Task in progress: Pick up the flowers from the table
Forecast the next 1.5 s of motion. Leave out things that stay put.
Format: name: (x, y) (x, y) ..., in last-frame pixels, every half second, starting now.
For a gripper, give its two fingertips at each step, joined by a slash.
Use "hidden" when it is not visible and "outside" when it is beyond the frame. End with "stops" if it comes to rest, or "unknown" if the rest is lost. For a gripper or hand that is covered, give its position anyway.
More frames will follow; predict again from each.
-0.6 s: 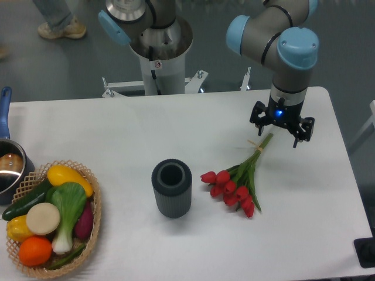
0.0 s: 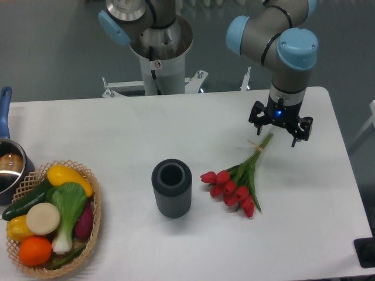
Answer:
black robot gripper: (258, 135)/(293, 146) (244, 144)/(276, 158) (229, 154)/(259, 169) (221, 162)/(250, 179)

